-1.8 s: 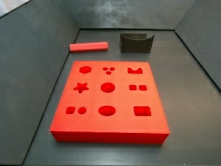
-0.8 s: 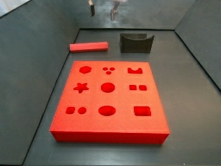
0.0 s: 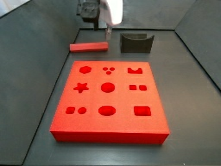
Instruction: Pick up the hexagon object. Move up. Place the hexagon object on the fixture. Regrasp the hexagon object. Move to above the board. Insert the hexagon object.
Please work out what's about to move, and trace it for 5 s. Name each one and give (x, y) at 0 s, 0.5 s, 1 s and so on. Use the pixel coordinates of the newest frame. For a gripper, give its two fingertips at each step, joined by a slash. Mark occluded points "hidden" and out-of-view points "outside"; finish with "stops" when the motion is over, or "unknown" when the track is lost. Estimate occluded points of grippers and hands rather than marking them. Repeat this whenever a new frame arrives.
red hexagonal peg: (89, 47) (89, 47) (89, 47) (89, 47) (90, 46) (90, 43) (89, 33) (88, 20) (87, 7) (92, 2) (104, 2)
gripper: (109, 39)/(98, 31) (102, 49)/(96, 40) (101, 53)/(97, 43) (100, 51)/(98, 46) (99, 51)/(97, 47) (101, 49)/(99, 45) (101, 38)/(98, 34) (101, 25)/(98, 22) (100, 10)/(97, 7) (106, 4)/(101, 1) (119, 3)/(111, 2)

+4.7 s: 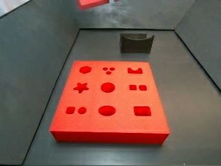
red hexagonal peg: (96, 2) (109, 1) (122, 1) (135, 1) (136, 1) (137, 1) (138, 14) (137, 28) (137, 35) stops
gripper: (112, 3)/(105, 1) (123, 3)/(115, 2) (132, 2)/(122, 3) (139, 1)/(128, 2) (143, 2)/(133, 2) (143, 5)/(133, 5) (140, 23)/(131, 23) (140, 38)/(131, 38) (146, 40)/(126, 40) (149, 28)/(128, 28) (152, 14)/(130, 13)

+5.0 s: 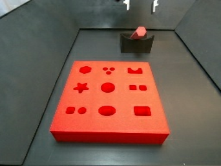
red hexagonal peg: (137, 35) (137, 35) (137, 35) (137, 35) (137, 35) (137, 35) (137, 35) (137, 35) (137, 35) (137, 35) (139, 30)
gripper: (152, 14)/(130, 13) outside outside outside outside outside outside outside (153, 15)/(130, 14) (151, 31)/(129, 31) (145, 35)/(135, 35)

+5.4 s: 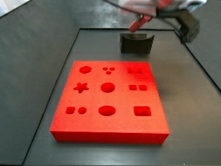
red hexagonal peg: (142, 21) (141, 8) hidden hidden (124, 3) (112, 7) (108, 10) (104, 18) (98, 25) (83, 35) (80, 43)
gripper: (148, 21)/(138, 21) (153, 1)/(142, 1) outside outside outside outside outside outside (109, 9)/(92, 6) (90, 25)/(77, 23) (85, 34)/(73, 32)

